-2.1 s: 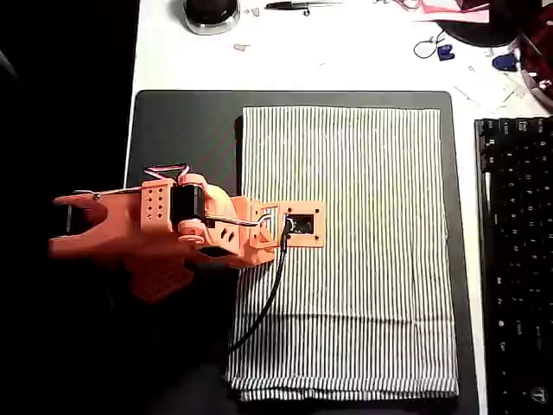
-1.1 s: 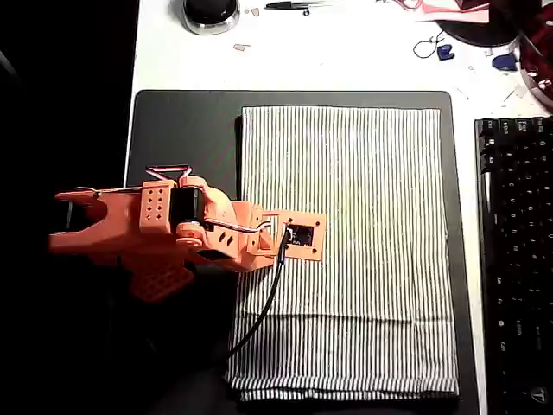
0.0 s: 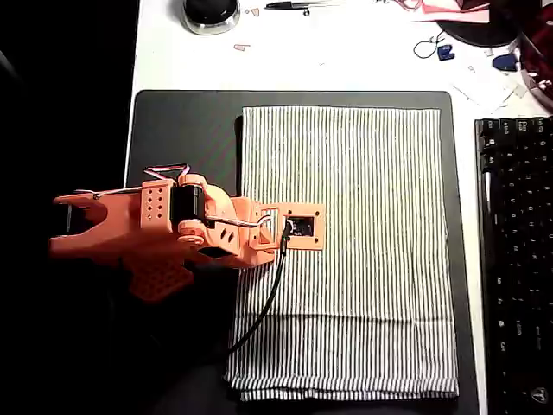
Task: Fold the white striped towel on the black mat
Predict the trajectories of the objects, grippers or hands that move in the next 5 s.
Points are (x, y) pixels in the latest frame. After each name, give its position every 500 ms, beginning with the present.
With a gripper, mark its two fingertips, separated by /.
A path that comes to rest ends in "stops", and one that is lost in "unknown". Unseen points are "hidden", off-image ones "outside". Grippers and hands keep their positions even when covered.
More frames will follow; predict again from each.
orange robot gripper: (262, 259)/(262, 252) (266, 258)/(266, 252) (262, 251)/(262, 245) (264, 229)/(263, 220) (273, 199)/(271, 186) (294, 145)/(293, 130) (323, 118)/(324, 97) (331, 121)/(332, 99) (338, 124)/(340, 100) (334, 99)/(336, 83) (334, 105)/(336, 86)

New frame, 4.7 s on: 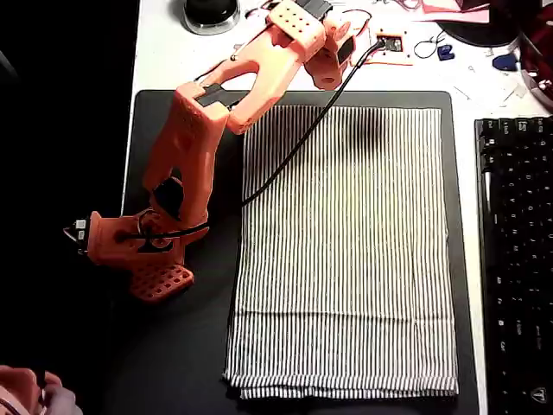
white striped towel: (343, 253) (343, 253) (343, 255) (343, 254) (343, 254) (343, 254) (343, 257) (345, 272) (345, 273) (345, 277) (346, 281)
orange robot gripper: (328, 86)/(330, 73) (337, 118)/(339, 95) (340, 133)/(342, 120) (348, 156)/(350, 144) (342, 151)/(345, 131) (331, 138)/(335, 110) (328, 139)/(330, 129) (333, 147)/(335, 120) (334, 149)/(336, 139) (340, 170)/(342, 162) (346, 192)/(347, 184)

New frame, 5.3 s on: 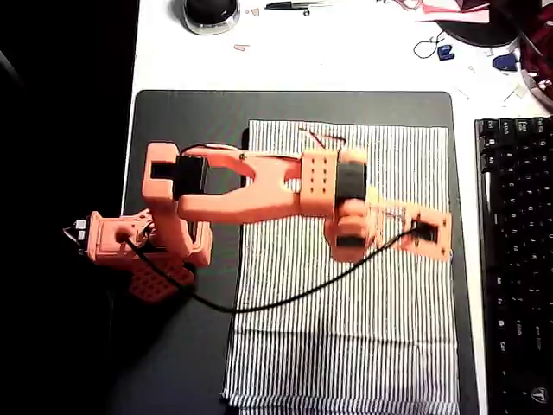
white striped towel: (345, 274) (345, 274) (345, 274) (346, 297) (346, 320) (345, 352) (344, 385) (340, 387) stops
orange robot gripper: (347, 255)/(350, 244) (338, 166)/(341, 142) (336, 158)/(340, 127) (341, 182)/(343, 173) (342, 226)/(344, 219) (326, 317)/(328, 314) (309, 409)/(312, 409) (286, 413)/(293, 413) (324, 368)/(331, 352) (351, 343)/(356, 324) (353, 345)/(355, 336)

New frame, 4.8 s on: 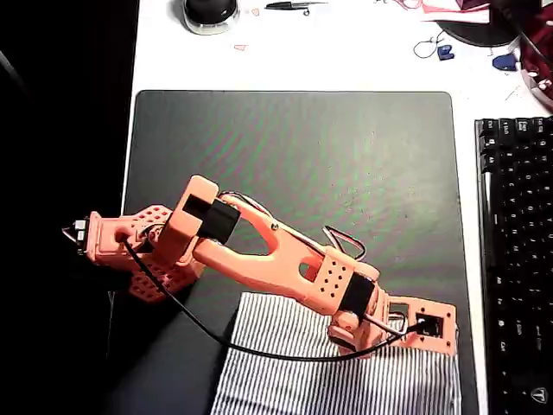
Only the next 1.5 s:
white striped towel: (340, 386) (337, 378) (355, 290) (356, 292)
orange robot gripper: (356, 350)/(358, 339) (347, 338)/(350, 331) (368, 243)/(370, 236) (366, 252)/(368, 243)

